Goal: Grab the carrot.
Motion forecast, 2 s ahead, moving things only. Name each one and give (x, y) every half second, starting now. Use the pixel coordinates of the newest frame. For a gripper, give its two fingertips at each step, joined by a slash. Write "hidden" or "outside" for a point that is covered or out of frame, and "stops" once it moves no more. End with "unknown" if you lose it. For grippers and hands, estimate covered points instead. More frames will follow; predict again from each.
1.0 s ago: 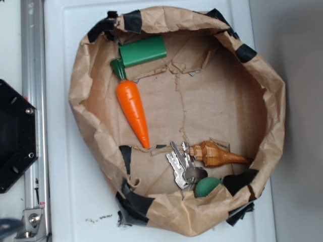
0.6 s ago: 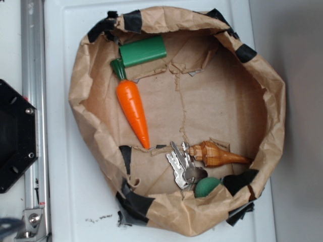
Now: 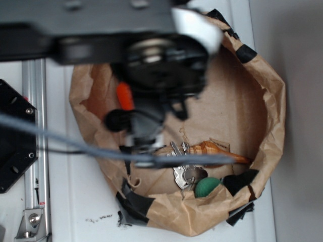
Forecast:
orange toy carrot: (131, 103) (131, 103) (121, 110) (165, 119) (208, 128)
black robot gripper: (142, 127)/(165, 90) (123, 116)/(149, 86) (111, 123)/(130, 102) (153, 131)/(171, 109) (196, 139)/(212, 116)

